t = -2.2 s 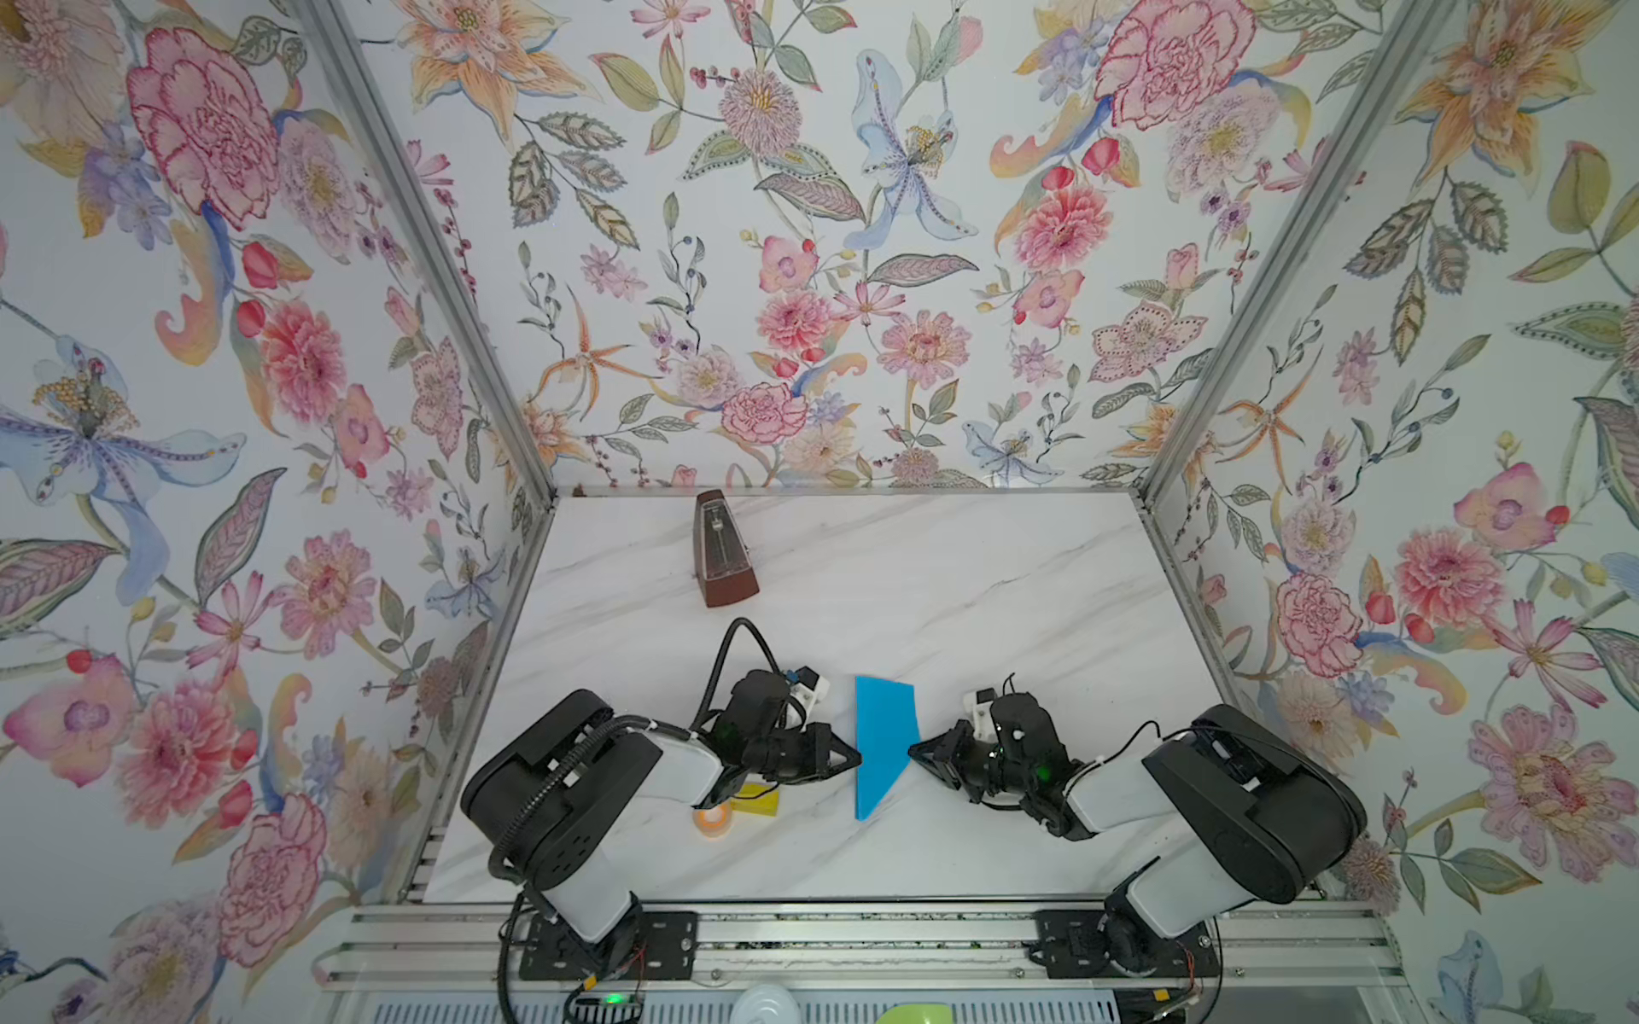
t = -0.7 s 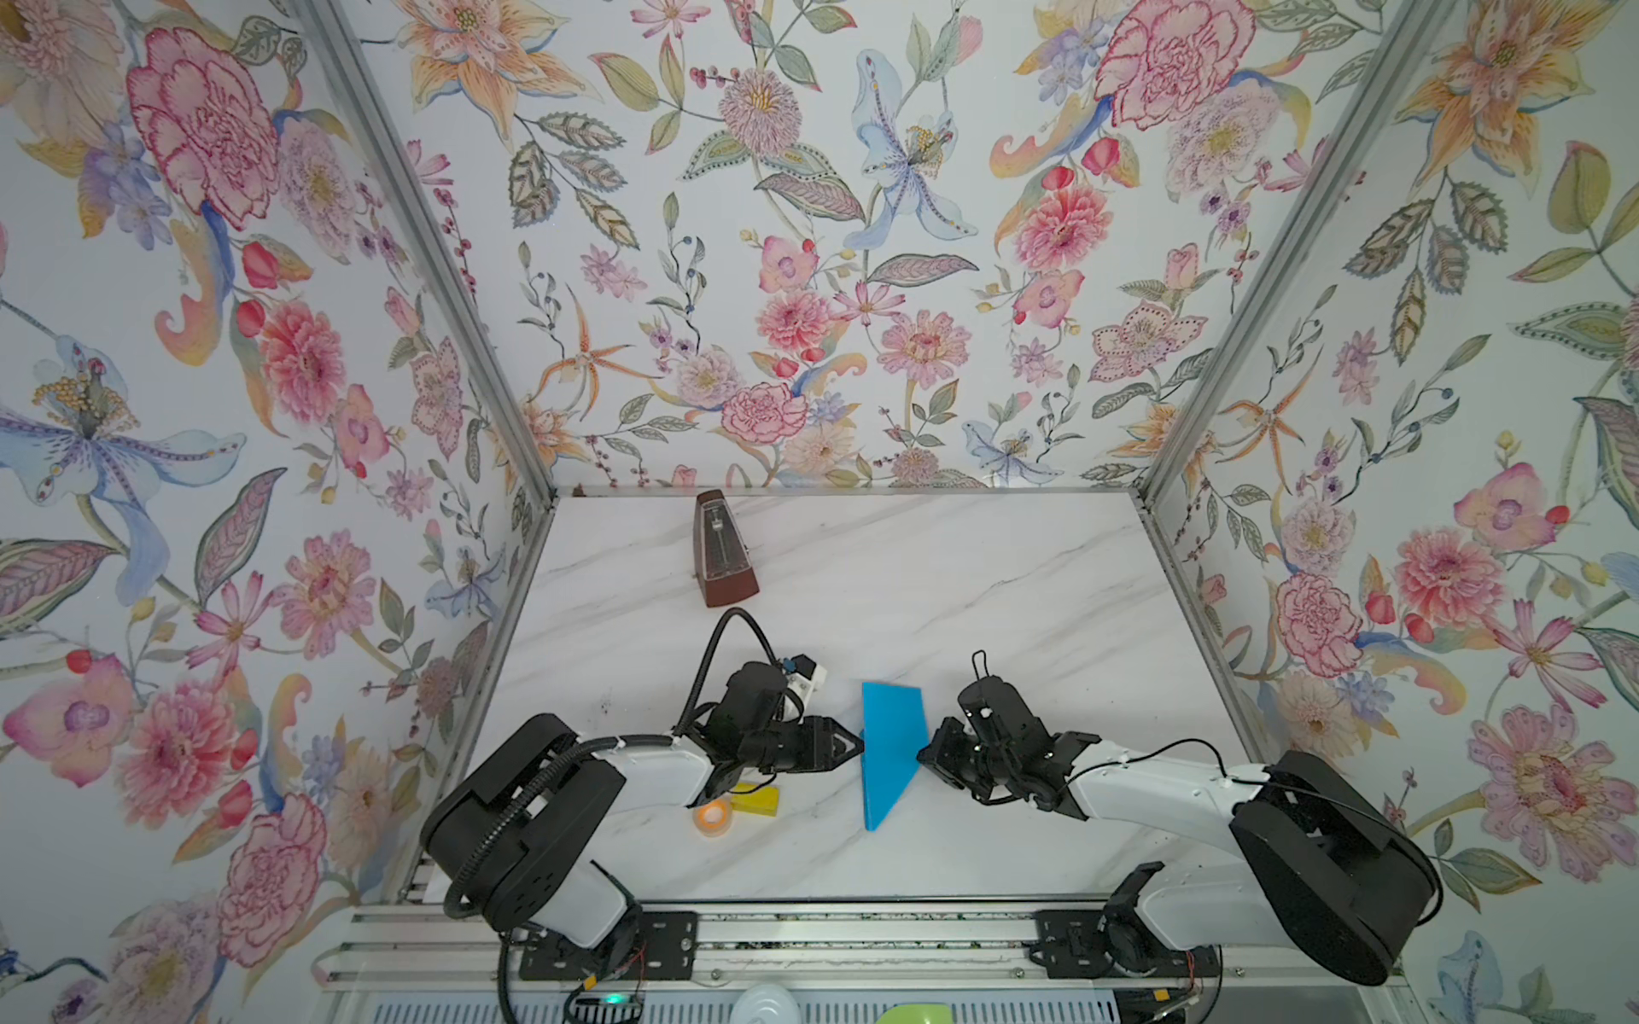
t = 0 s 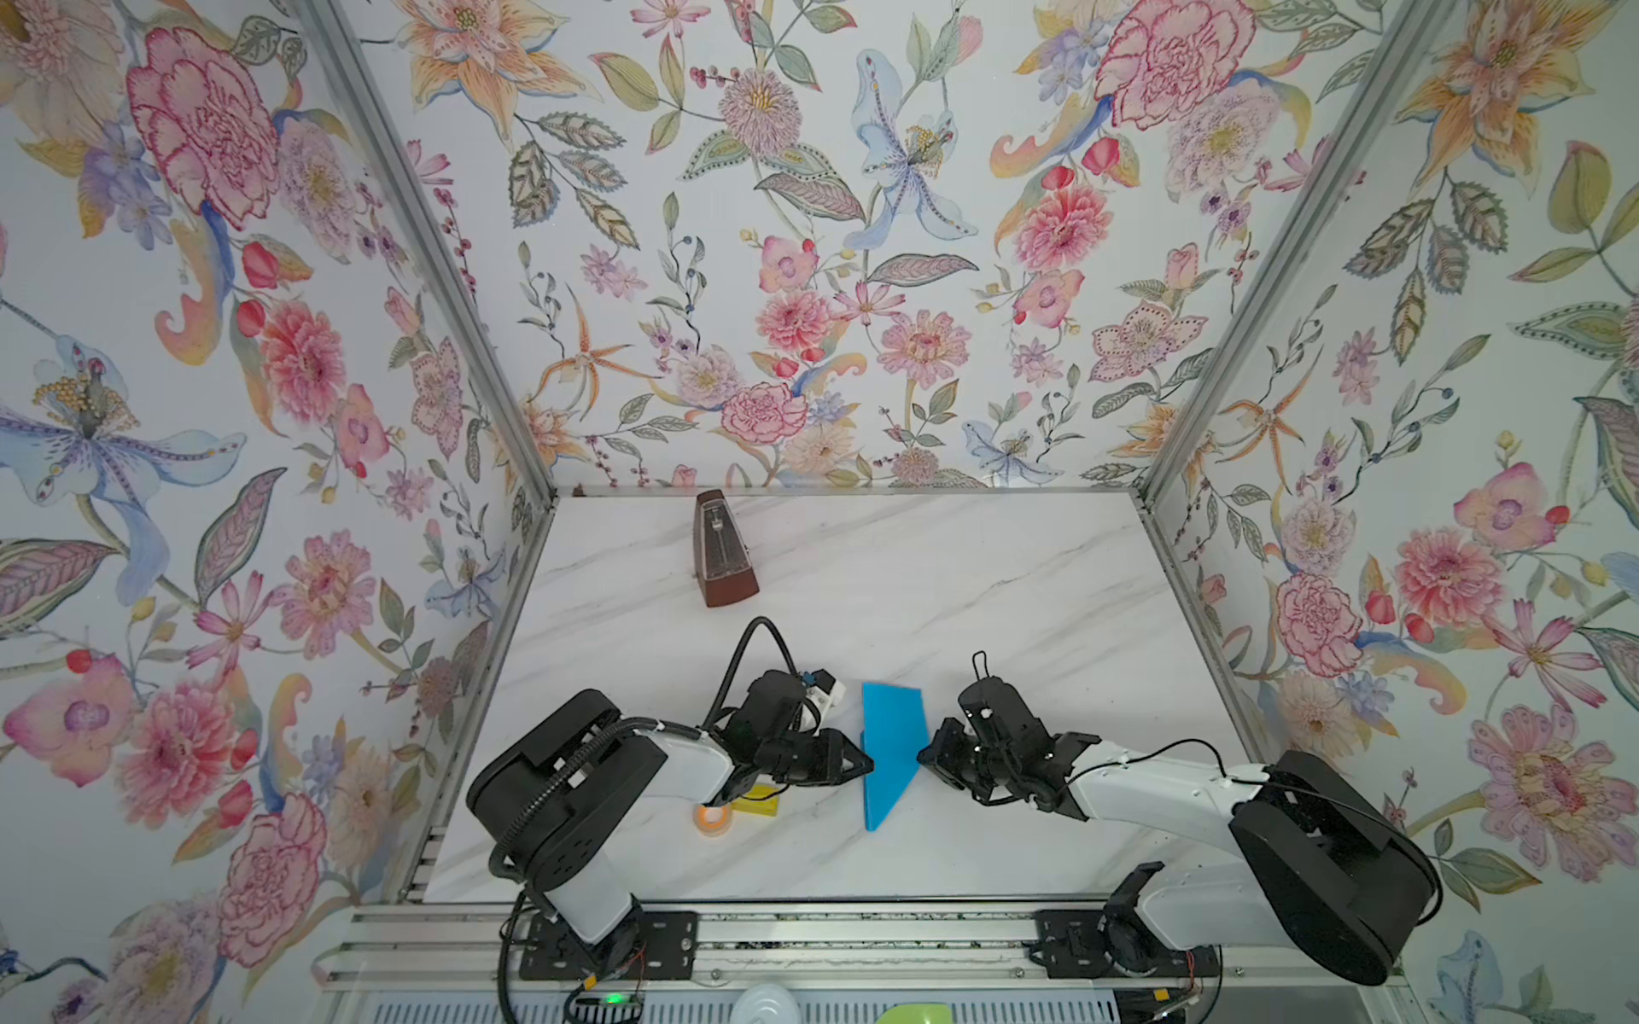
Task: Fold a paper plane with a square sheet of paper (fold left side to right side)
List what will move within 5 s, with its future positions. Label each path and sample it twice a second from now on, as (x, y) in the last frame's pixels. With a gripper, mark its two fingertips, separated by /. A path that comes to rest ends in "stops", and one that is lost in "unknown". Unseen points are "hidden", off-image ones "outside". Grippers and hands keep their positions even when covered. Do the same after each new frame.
robot's right gripper: (919, 757)/(919, 757) (920, 759)/(920, 759) (911, 750)/(911, 750) (891, 746)/(891, 746) (873, 741)/(873, 741) stops

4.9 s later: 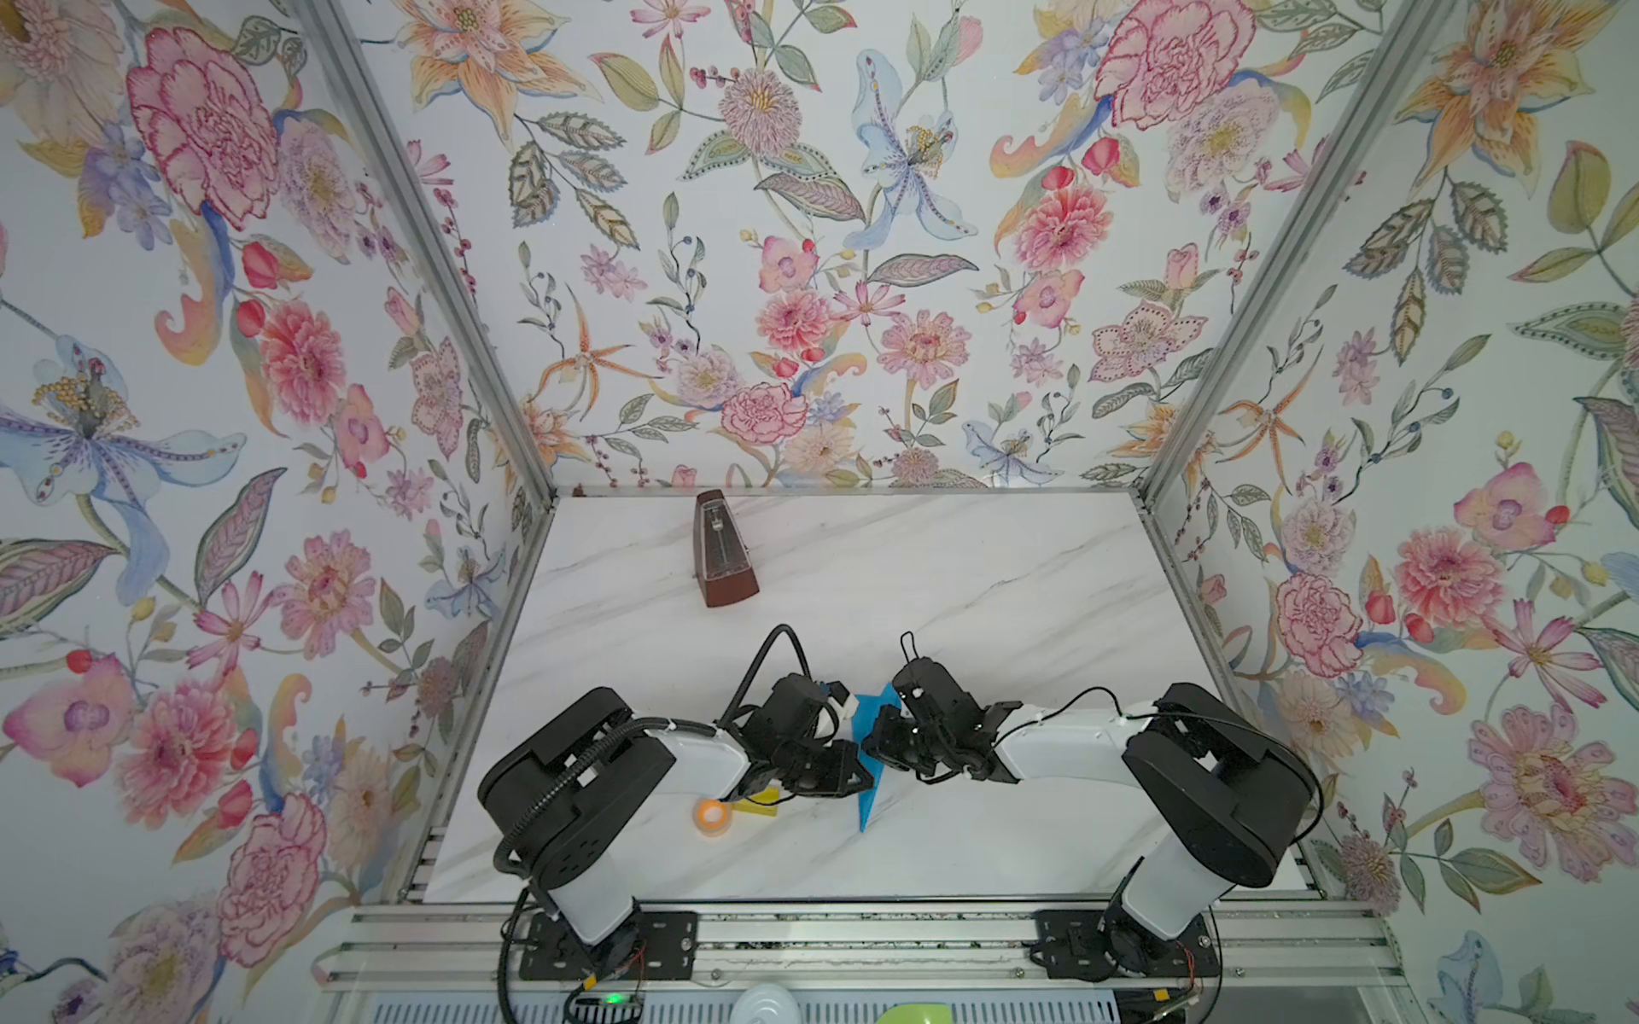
blue paper sheet: (876, 750) (886, 750) (905, 764) stops
robot's left gripper: (872, 784)/(872, 784) (869, 785)/(870, 785) (870, 781)/(870, 781) (870, 782)/(870, 782) (870, 782)/(870, 782) (869, 778)/(869, 778) (862, 759)/(863, 760) (881, 764)/(882, 764) (861, 775)/(861, 775) (814, 767)/(814, 767) (819, 749)/(820, 749)
robot's right gripper: (863, 745)/(863, 745) (878, 746)/(878, 746) (895, 740)/(909, 746) (874, 755)/(877, 755) (886, 775)/(888, 775) (891, 773)/(892, 773) (888, 775)/(888, 775) stops

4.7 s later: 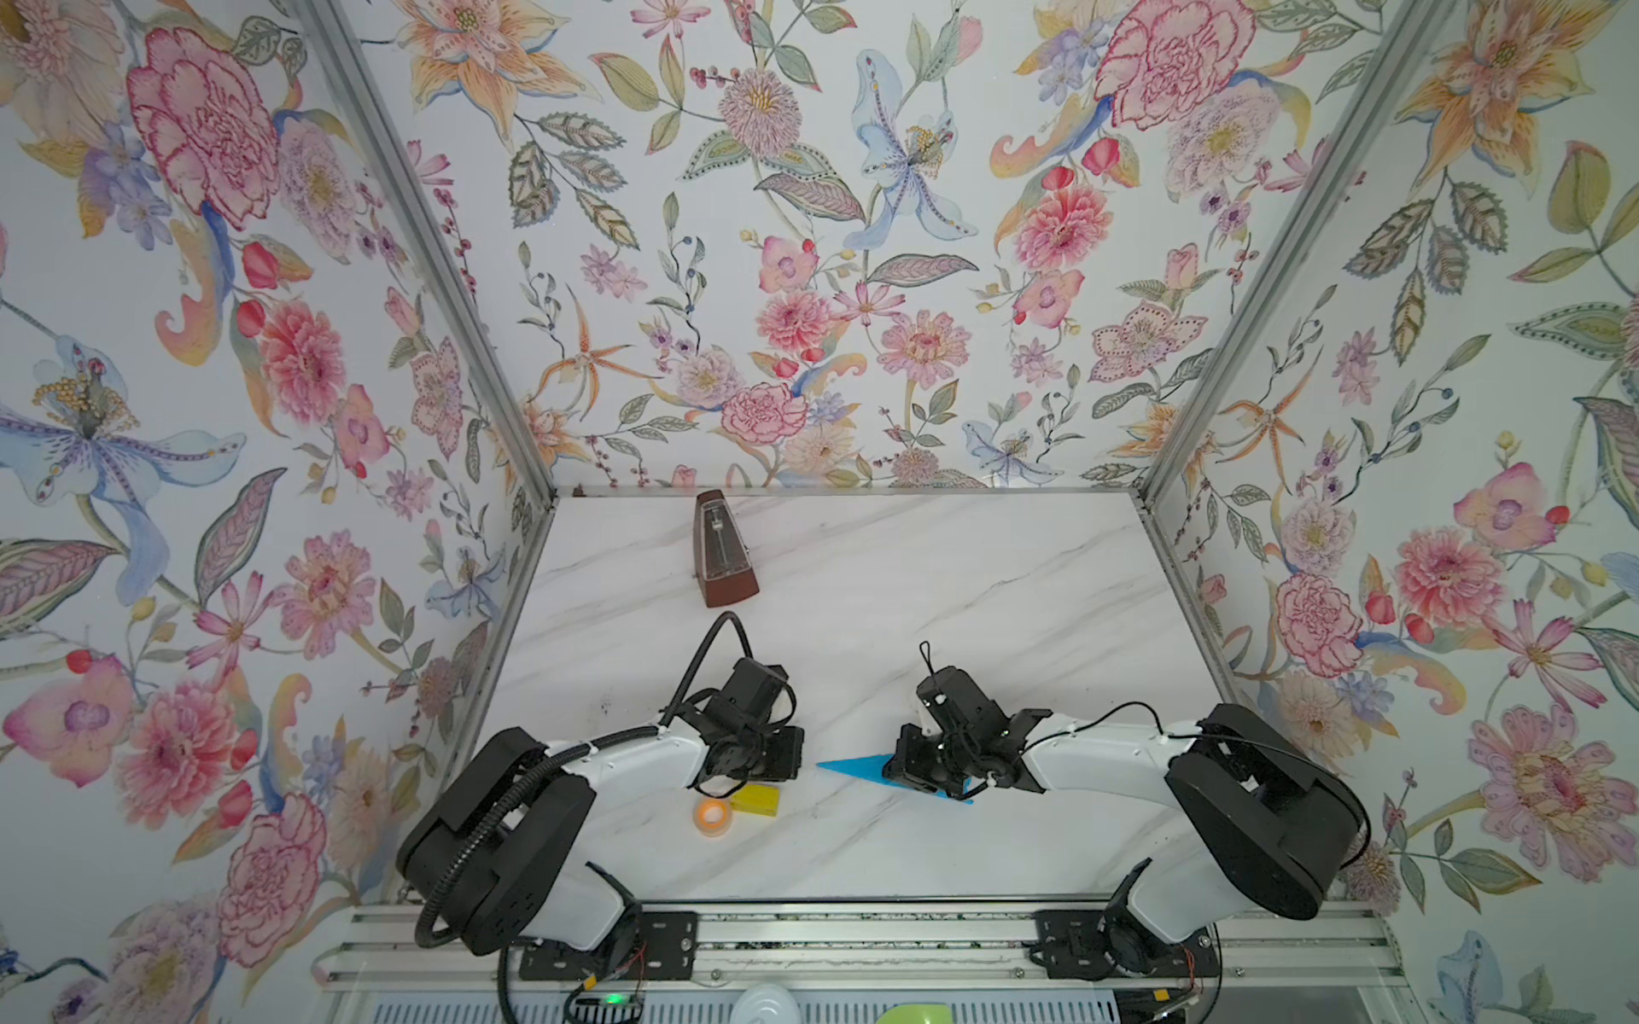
robot's left gripper: (798, 763)/(799, 763) (858, 746)/(858, 746) (853, 770)/(853, 770) (861, 767)/(861, 767) (862, 767)/(862, 767) (860, 765)/(860, 765) (859, 765)/(859, 765) (851, 769)/(854, 769) (821, 732)/(833, 733) (808, 729)/(822, 731) (822, 735)/(838, 737)
robot's right gripper: (885, 773)/(885, 773) (867, 774)/(867, 774) (866, 774)/(869, 775) (872, 774)/(874, 775) (885, 779)/(886, 779) (927, 790)/(927, 790) (959, 808)/(959, 808) (974, 787)/(984, 793) (910, 743)/(935, 755) (864, 758)/(883, 764) (869, 823)/(889, 825)

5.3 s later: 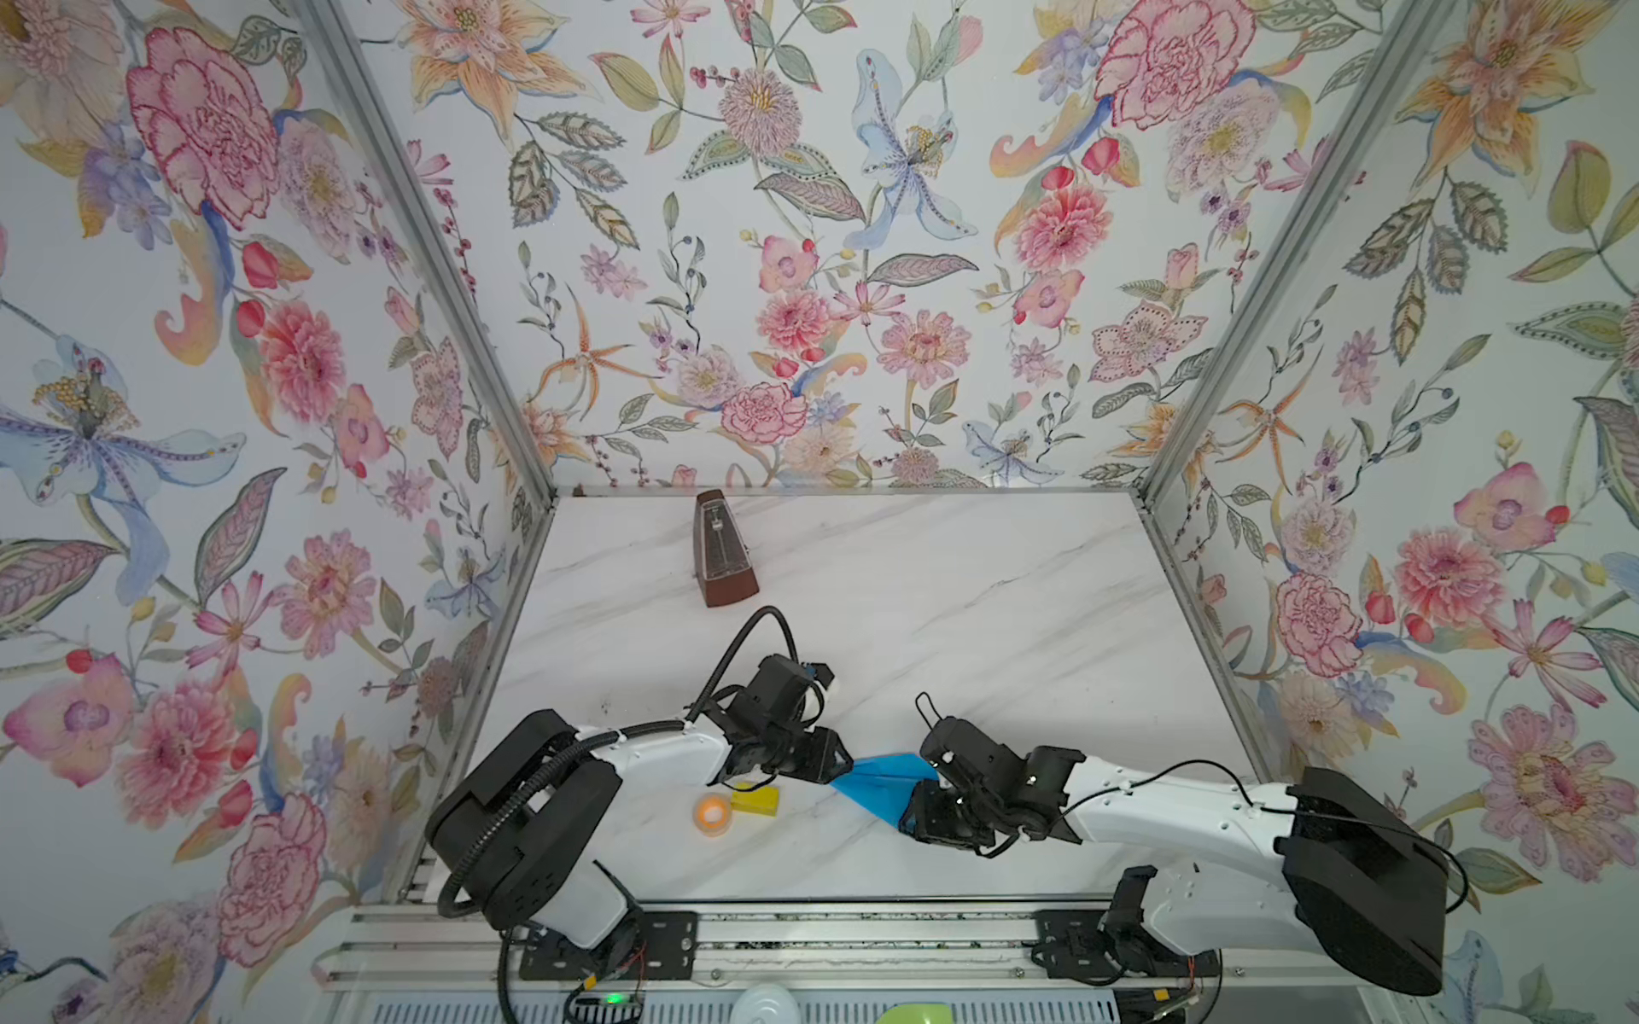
blue paper sheet: (896, 783) (916, 778) (922, 757) (925, 761) (930, 750) (922, 730) (919, 728) (915, 663) (912, 599) stops
robot's left gripper: (837, 764)/(852, 766) (857, 789)/(871, 792) (884, 793)/(902, 796) (868, 763)/(890, 768) (839, 750)/(862, 753) (818, 746)/(842, 748) (817, 745)/(841, 747) (790, 733)/(816, 734) (726, 712)/(764, 710) (647, 675)/(713, 669) (607, 636)/(673, 632)
robot's right gripper: (901, 826)/(924, 830) (949, 777)/(965, 786) (952, 706)/(973, 714) (922, 721)/(953, 730) (932, 706)/(932, 706) (908, 697)/(935, 698) (899, 704)/(935, 707) (892, 641)/(926, 646) (890, 574)/(920, 581) (902, 528)/(958, 538) (1033, 584)/(1097, 595)

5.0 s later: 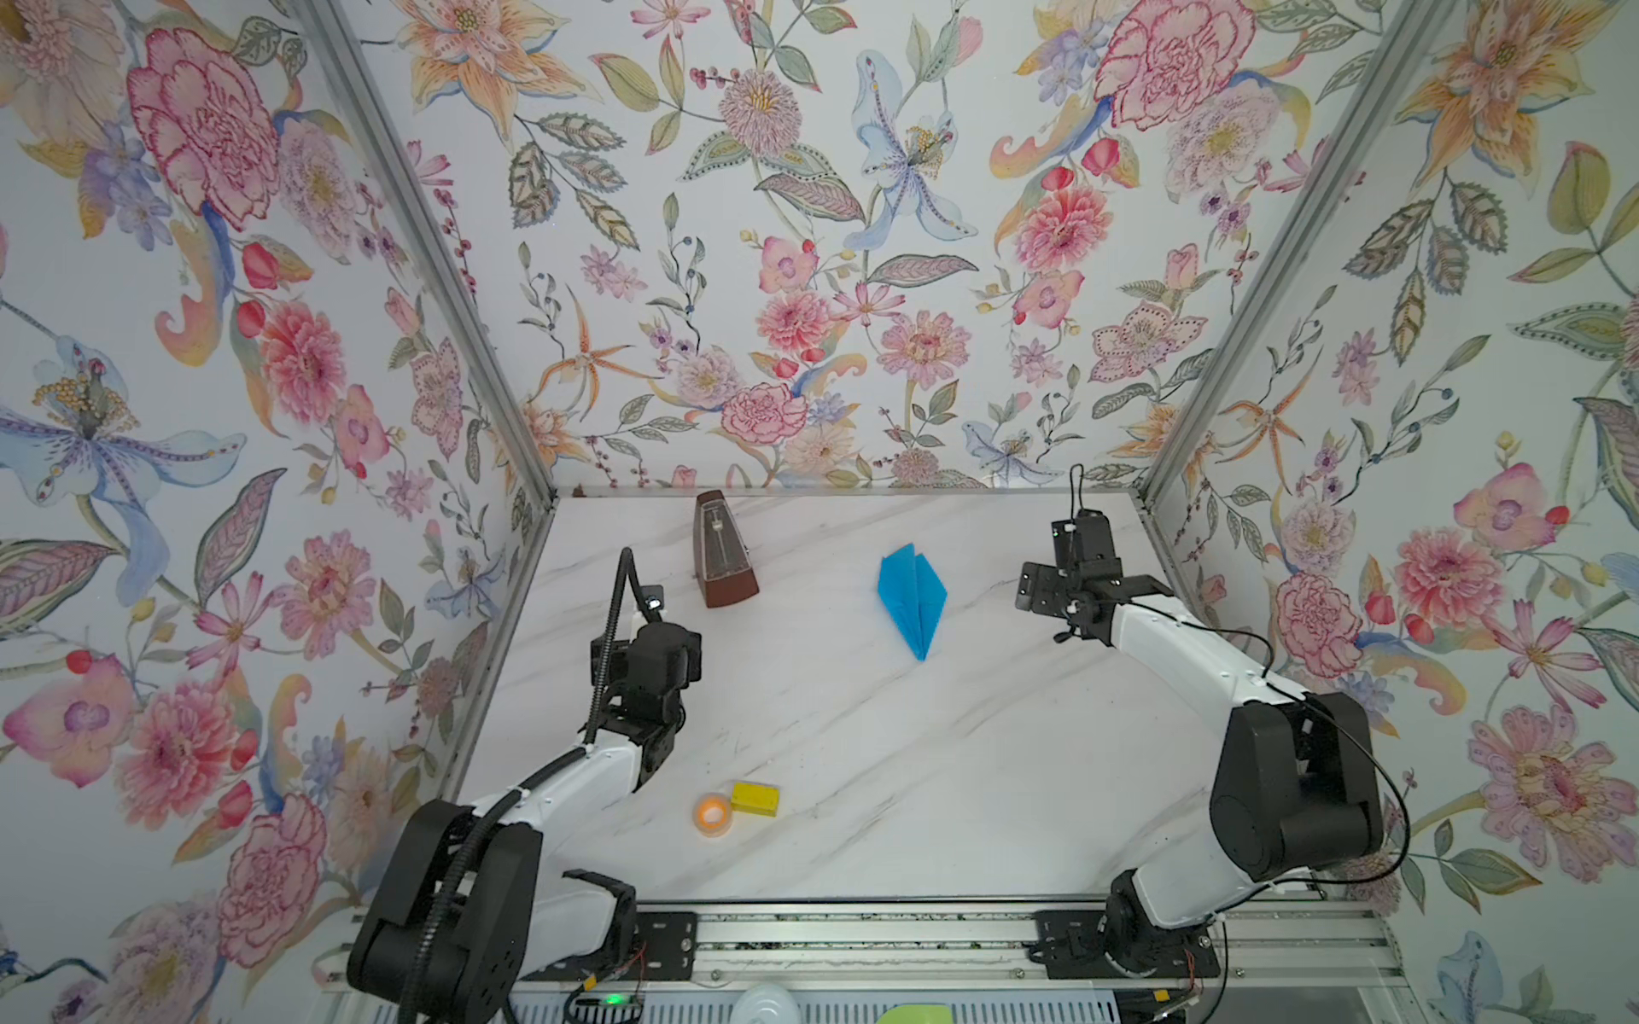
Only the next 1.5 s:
robot's right gripper: (1033, 584)/(1097, 595) (1072, 641)/(1134, 654) (1080, 630)/(1143, 646) (1090, 623)/(1153, 643)

